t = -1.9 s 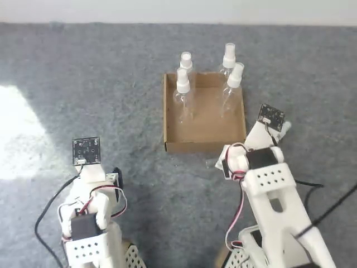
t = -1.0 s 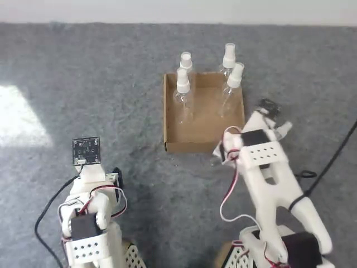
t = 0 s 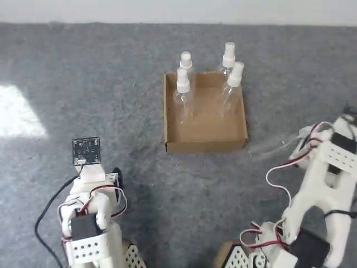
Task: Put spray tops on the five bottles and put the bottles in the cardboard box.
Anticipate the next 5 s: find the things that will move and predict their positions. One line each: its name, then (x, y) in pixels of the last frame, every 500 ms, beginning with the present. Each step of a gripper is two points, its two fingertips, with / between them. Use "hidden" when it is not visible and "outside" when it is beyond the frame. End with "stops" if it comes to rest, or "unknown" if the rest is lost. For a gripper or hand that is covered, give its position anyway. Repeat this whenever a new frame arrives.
white spray top with tube: (301, 135) (301, 135) (311, 132) hidden (355, 121) (355, 122) hidden hidden (356, 123) hidden hidden
left gripper: (112, 169)/(117, 168) (112, 169)/(117, 168) (112, 169)/(117, 168) (112, 170)/(117, 168) (112, 170)/(117, 169) (112, 170)/(117, 169) (112, 170)/(117, 169) (112, 170)/(117, 169) (112, 170)/(117, 169) (100, 166)/(105, 165) (82, 162)/(87, 161)
right gripper: (315, 148)/(324, 153) (317, 124)/(330, 133) (325, 124)/(332, 133) outside outside outside outside outside outside outside (232, 118)/(242, 115)

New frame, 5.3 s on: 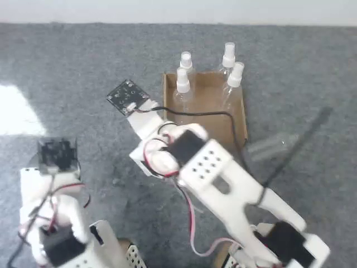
clear plastic bottle: (272, 146) hidden hidden hidden (274, 146) (278, 146) (298, 151) (319, 155) (326, 156) stops
left gripper: (67, 161)/(73, 160) (80, 151)/(91, 150) (94, 141)/(110, 140) (115, 141)/(137, 141) (129, 143)/(153, 146) (130, 144)/(153, 147) (131, 145)/(155, 146) (133, 147)/(156, 146) (137, 148)/(159, 145) (143, 149)/(164, 146) (144, 150)/(162, 150)
right gripper: (152, 157)/(162, 149) (179, 139)/(191, 133) (205, 121)/(220, 116) (255, 117)/(274, 117) (281, 131)/(305, 141) (281, 134)/(305, 151) (293, 138)/(317, 147) (304, 154)/(330, 142) (308, 159)/(334, 143) stops

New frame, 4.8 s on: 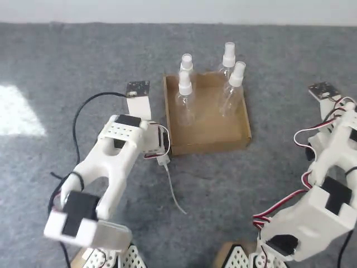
clear plastic bottle: (326, 156) (329, 160) (332, 163) (336, 164) (335, 163) hidden (176, 146) (168, 148) (163, 150) stops
white spray top with tube: (166, 165) (149, 167) (132, 169) (128, 167) (121, 152) (108, 130) (91, 93) (101, 81) (110, 77) (115, 75) (114, 74)
left gripper: (147, 149)/(167, 148) (139, 152)/(155, 152) (132, 155)/(143, 156) (129, 152)/(141, 154) (124, 131)/(136, 134) (110, 97)/(124, 98) (72, 56)/(91, 54) (74, 53)/(90, 46) (84, 52)/(99, 44) (89, 50)/(104, 42) (88, 49)/(103, 41)
right gripper: (308, 159)/(334, 143) (310, 160)/(334, 145) (312, 161)/(335, 147) (316, 163)/(338, 149) (315, 158)/(337, 147) (297, 130)/(319, 125) (190, 148)/(210, 132) (155, 157)/(176, 134) (150, 158)/(170, 134) stops

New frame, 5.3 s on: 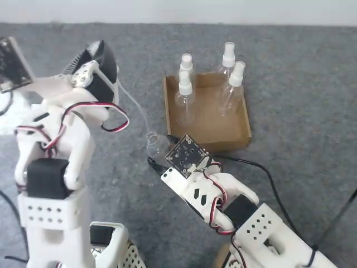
clear plastic bottle: (161, 151) (161, 151) (163, 150) (172, 149) (180, 149) (184, 149) (186, 147) (188, 143) (174, 133) (161, 123) (180, 121)
white spray top with tube: (114, 73) (124, 85) (138, 100) (159, 123) (167, 126) (174, 128) (179, 127) (180, 121) (167, 106) (153, 90) (177, 93)
left gripper: (87, 49)/(103, 40) (103, 58)/(118, 51) (121, 72)/(137, 68) (144, 101)/(160, 102) (152, 104)/(169, 105) (161, 106)/(178, 109) (162, 107)/(184, 114) (153, 101)/(184, 113) (144, 118)/(176, 133) (135, 136)/(168, 153) (125, 134)/(147, 147)
right gripper: (148, 159)/(168, 135) (148, 159)/(168, 135) (148, 157)/(169, 134) (153, 153)/(175, 132) (162, 154)/(183, 132) (168, 154)/(189, 131) (168, 150)/(189, 128) (167, 144)/(191, 123) (156, 130)/(180, 113) (144, 115)/(170, 103) (164, 113)/(190, 103)

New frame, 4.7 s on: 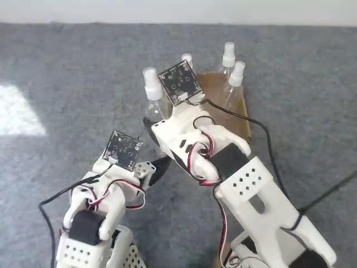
clear plastic bottle: (161, 125) (193, 118) (211, 114) (208, 116) (208, 119) (209, 122) (210, 122) (211, 122) (212, 122) (213, 123) (214, 123)
white spray top with tube: (155, 94) (192, 92) (213, 93) (210, 96) (209, 100) (209, 105) (211, 105) (214, 105) (214, 105) (216, 106) (217, 108)
left gripper: (139, 137)/(172, 156) (115, 133)/(131, 140) (100, 131)/(105, 131) (96, 134)/(101, 134) stops
right gripper: (144, 118)/(170, 106) (177, 109)/(204, 101) (197, 104)/(223, 100) (195, 107)/(220, 103) (195, 111)/(220, 107) (195, 116)/(219, 111) (197, 116)/(223, 112) (200, 115)/(232, 112) (201, 115)/(235, 112) (201, 113)/(235, 110) (201, 111)/(236, 107)

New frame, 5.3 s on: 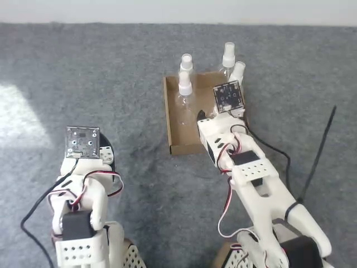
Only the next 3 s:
left gripper: (95, 133)/(100, 133) (95, 133)/(100, 133) (95, 133)/(100, 133) (100, 141)/(105, 141) (104, 149)/(109, 149) (108, 156)/(113, 156) (109, 159)/(114, 159)
right gripper: (201, 110)/(236, 106) (204, 102)/(241, 98) (208, 94)/(245, 89) (224, 123)/(250, 120) (240, 153)/(255, 150) (253, 176)/(259, 175) (253, 176)/(259, 175)

